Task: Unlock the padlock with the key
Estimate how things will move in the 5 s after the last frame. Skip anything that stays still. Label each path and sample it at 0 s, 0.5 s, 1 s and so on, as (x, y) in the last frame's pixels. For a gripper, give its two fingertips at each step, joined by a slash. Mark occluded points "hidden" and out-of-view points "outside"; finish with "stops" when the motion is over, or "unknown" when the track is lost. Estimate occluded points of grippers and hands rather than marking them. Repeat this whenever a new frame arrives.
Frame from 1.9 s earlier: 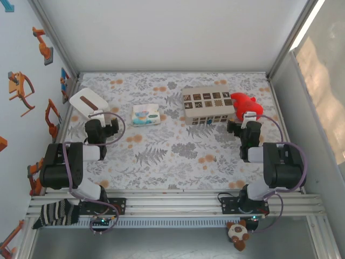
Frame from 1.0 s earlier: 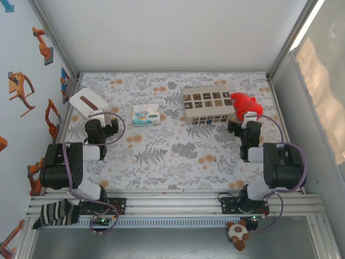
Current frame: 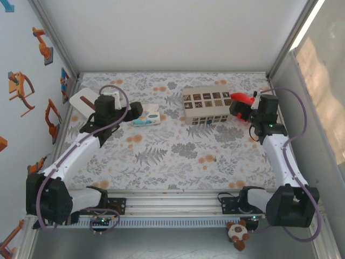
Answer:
beige box with picture squares: (208, 105) (208, 105) (208, 105) (205, 105) (197, 108) (188, 115) stops
small blue padlock: (209, 121) (209, 121) (209, 121) (206, 121) (199, 124) (190, 132) stops
robot's left gripper: (122, 109)/(139, 106) (150, 119)/(165, 115) (169, 108)/(182, 102) (181, 114)/(192, 106) (172, 118)/(185, 111) (158, 124)/(172, 116) (138, 110)/(154, 105) (134, 113)/(151, 107) stops
robot's right gripper: (234, 105)/(252, 111) (226, 117)/(242, 124) (222, 103)/(237, 110) (215, 103)/(228, 110) (202, 111)/(217, 116) (203, 117)/(220, 120) (213, 151)/(224, 153) (208, 160)/(217, 159) (207, 160)/(215, 159) (209, 161)/(213, 160) (210, 160)/(213, 159)

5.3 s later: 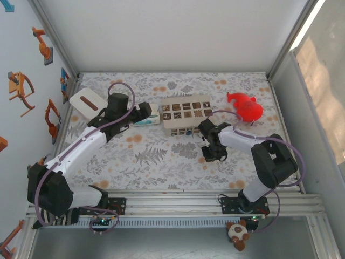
small key: hidden hidden hidden hidden hidden hidden (169, 110) (170, 111) (171, 112) (169, 103) (167, 95)
robot's left gripper: (131, 114)/(148, 109) (123, 111)/(139, 105) (132, 113)/(144, 105) (148, 112)/(156, 103) (163, 115)/(162, 100) (174, 113)/(170, 98) (173, 109)/(169, 98) (172, 108)/(169, 100) (171, 105)/(170, 102) (171, 104)/(171, 104) (163, 88)/(163, 88)
robot's right gripper: (211, 160)/(212, 159) (211, 156)/(211, 156) (200, 131)/(200, 131) (183, 130)/(183, 129) (176, 120)/(177, 120) (168, 107)/(168, 107) (169, 107)/(169, 107) (169, 107)/(169, 107) (171, 110)/(171, 110) (172, 109)/(172, 109) (185, 107)/(194, 99)

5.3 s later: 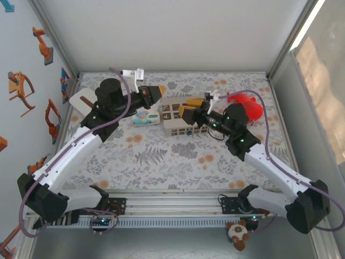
small key: (166, 90) (168, 97) (168, 99) (168, 100) (168, 99) (167, 99) (167, 99) (166, 100) (167, 102) (171, 106) hidden
robot's left gripper: (164, 88)/(164, 88) (167, 95)/(167, 95) (167, 95)/(168, 95) (167, 95)/(167, 95) (166, 95)/(166, 96) (166, 95)/(166, 95) (166, 95)/(166, 95) (166, 95)/(166, 95) (164, 94)/(168, 96) (135, 90)/(143, 88) (150, 101)/(153, 92)
robot's right gripper: (180, 107)/(187, 102) (166, 108)/(169, 105) (163, 105)/(165, 103) (163, 105)/(165, 103) (164, 106)/(166, 104) (167, 107)/(169, 104) (161, 104)/(162, 103) (161, 103)/(161, 103) (162, 104)/(162, 104) (176, 109)/(176, 109) (179, 109)/(179, 109)

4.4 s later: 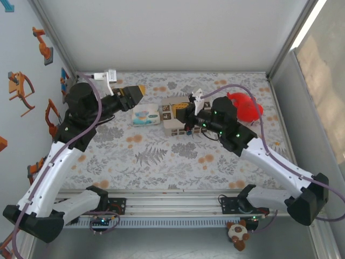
small key: (171, 106) hidden (170, 107) (170, 107) (170, 107) (170, 107) (169, 107) (169, 107) (164, 106) (152, 101) (158, 102)
robot's left gripper: (137, 88)/(144, 89) (146, 99)/(149, 91) (161, 106)/(164, 98) (165, 107)/(167, 102) (168, 108)/(169, 104) (167, 108)/(168, 103) (167, 107)/(169, 103) (168, 106)/(168, 105) (165, 104)/(165, 104) (148, 97)/(148, 97) (156, 101)/(156, 101)
robot's right gripper: (173, 108)/(173, 108) (179, 110)/(179, 110) (176, 108)/(176, 108) (174, 107)/(174, 107) (174, 106)/(174, 106) (176, 107)/(176, 107) (173, 110)/(173, 110) (171, 109)/(171, 108) (171, 117)/(176, 107) (173, 120)/(186, 104) (184, 113)/(194, 106)

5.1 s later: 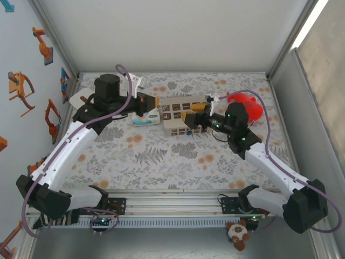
small key: (160, 103) (165, 103) (165, 103) (165, 104) (165, 104) (164, 105) (166, 107) (190, 108) hidden hidden hidden
robot's left gripper: (158, 100)/(158, 100) (164, 100)/(164, 100) (165, 100)/(165, 100) (165, 101)/(165, 101) (164, 101)/(164, 101) (164, 101)/(164, 101) (158, 95)/(164, 102) (168, 110)/(177, 116) (197, 113)/(206, 119) (207, 114)/(217, 120) (207, 121)/(216, 128)
robot's right gripper: (182, 113)/(190, 108) (174, 111)/(177, 108) (163, 111)/(165, 109) (163, 107)/(164, 106) (163, 107)/(163, 106) (163, 107)/(164, 107) (168, 108)/(168, 108) (213, 112)/(213, 112) (238, 127)/(238, 127) (240, 131)/(240, 131) (241, 132)/(241, 132)

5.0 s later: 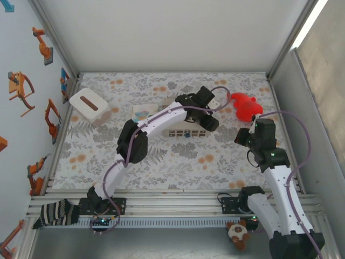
beige box with picture squares: (187, 118) (184, 123) (183, 125) (184, 125) (183, 124) (182, 121) (182, 119) stops
small blue padlock: (187, 134) (179, 140) hidden (176, 142) (176, 142) hidden hidden (175, 135) (175, 135) (175, 135) hidden
small key: hidden hidden (214, 122) (211, 122) hidden hidden hidden hidden (194, 110) hidden hidden
robot's left gripper: (207, 121)/(215, 128) (197, 133)/(205, 141) (174, 123)/(184, 130) (161, 143)/(172, 147) (167, 143)/(177, 147) (168, 133)/(178, 136) (164, 135)/(174, 140) (162, 136)/(172, 141) (164, 135)/(173, 141) (167, 137)/(174, 141) (171, 136)/(177, 140)
robot's right gripper: (241, 132)/(241, 132) (235, 129)/(235, 129) (222, 121)/(222, 121) (205, 123)/(205, 123) (195, 126)/(195, 126) (194, 122)/(194, 122) (194, 122)/(194, 122) (195, 111)/(195, 111) (194, 112)/(194, 112) (191, 115)/(191, 115) (190, 117)/(190, 117)

